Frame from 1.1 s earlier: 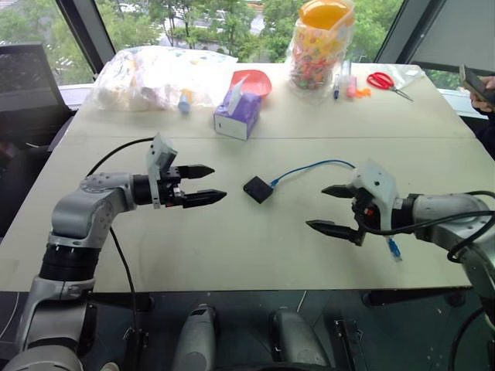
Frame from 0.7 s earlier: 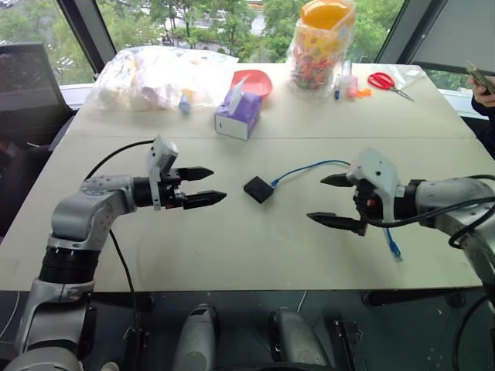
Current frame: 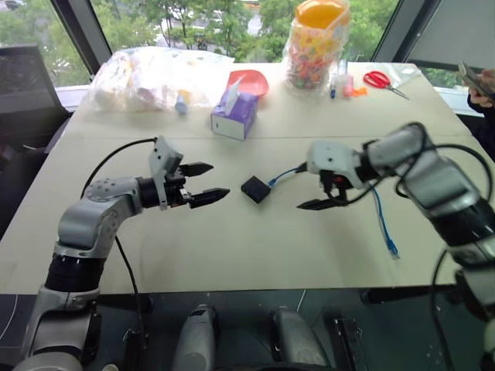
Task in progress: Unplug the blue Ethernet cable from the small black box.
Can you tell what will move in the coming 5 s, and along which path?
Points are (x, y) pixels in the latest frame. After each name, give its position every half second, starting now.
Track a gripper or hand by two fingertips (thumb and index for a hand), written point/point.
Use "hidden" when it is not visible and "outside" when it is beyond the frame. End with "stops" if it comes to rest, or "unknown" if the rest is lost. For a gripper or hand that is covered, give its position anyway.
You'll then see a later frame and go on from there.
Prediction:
small black box: (256, 189) (256, 189) (254, 185) (251, 169) (246, 153) (244, 151) (238, 153) (229, 155) (226, 153) (227, 155) (228, 160)
blue Ethernet cable: (350, 176) (350, 176) (349, 176) (344, 172) (338, 169) (336, 169) (334, 177) (330, 187) (329, 192) stops
left gripper: (214, 166)/(230, 190) (209, 171)/(228, 195) (206, 173)/(226, 195) (217, 159)/(237, 181) (234, 148)/(252, 167) (244, 149)/(253, 162) (242, 150)/(245, 161) (233, 150)/(234, 162) (229, 148)/(231, 160) (230, 149)/(232, 162) (231, 154)/(232, 166)
right gripper: (295, 171)/(296, 207) (268, 176)/(278, 201) (263, 177)/(271, 190) (262, 166)/(264, 174) (259, 153)/(258, 160) (257, 151)/(256, 160) (255, 153)/(253, 164) (253, 154)/(249, 169) (250, 156)/(245, 172) (249, 160)/(241, 175) (247, 164)/(243, 174)
human hand: (478, 77)/(469, 88) (479, 79)/(469, 90) (474, 82)/(464, 92) (467, 80)/(458, 90) (467, 79)/(459, 90) (470, 80)/(461, 92) (472, 79)/(462, 91) (474, 78)/(465, 90) (475, 77)/(465, 90) (474, 78)/(462, 88) (472, 77)/(458, 84)

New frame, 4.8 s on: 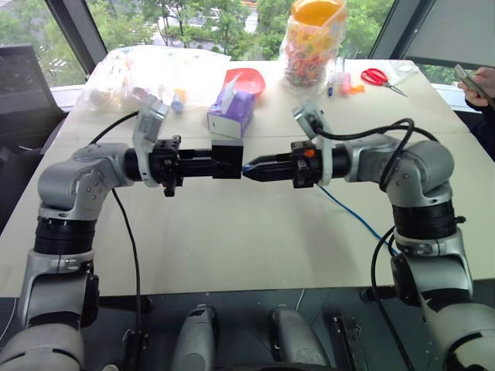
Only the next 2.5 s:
small black box: (227, 159) (229, 162) (228, 162) (227, 166) (236, 168) (244, 169)
blue Ethernet cable: (328, 195) (328, 196) (326, 198) (326, 197) (333, 187) (340, 178)
left gripper: (230, 153)/(232, 165) (231, 155)/(233, 168) (230, 156)/(232, 169) (229, 161)/(230, 173) (237, 165)/(240, 175) (244, 168)/(250, 176)
right gripper: (247, 164)/(242, 173) (248, 165)/(244, 175) (247, 168)/(244, 176) (249, 171)/(246, 178) (258, 163)/(256, 170) (268, 155)/(267, 161)

